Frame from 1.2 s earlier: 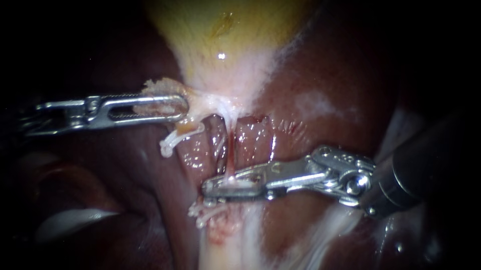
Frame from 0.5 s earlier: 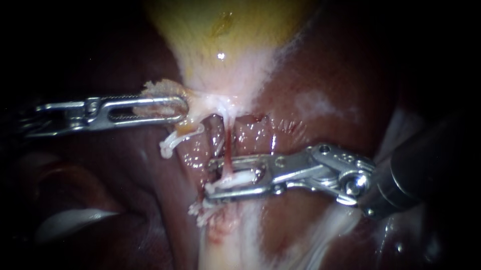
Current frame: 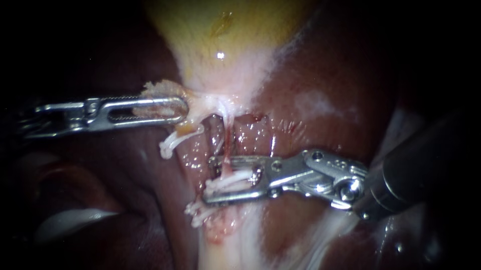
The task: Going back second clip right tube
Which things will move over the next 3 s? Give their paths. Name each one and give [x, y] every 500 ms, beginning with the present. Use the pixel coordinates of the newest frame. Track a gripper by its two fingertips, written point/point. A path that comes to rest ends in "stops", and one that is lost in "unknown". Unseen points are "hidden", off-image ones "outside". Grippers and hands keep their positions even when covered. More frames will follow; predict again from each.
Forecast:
left gripper: [187, 106]/[186, 113] [187, 106]/[186, 113] [187, 106]/[186, 113] [187, 106]/[186, 113] [187, 106]/[186, 113] [192, 106]/[192, 113] [200, 106]/[199, 113]
right gripper: [210, 161]/[204, 200] [215, 161]/[210, 199] [230, 156]/[221, 195] [254, 147]/[248, 189] [277, 135]/[279, 182] [291, 127]/[296, 178] [292, 128]/[296, 178]

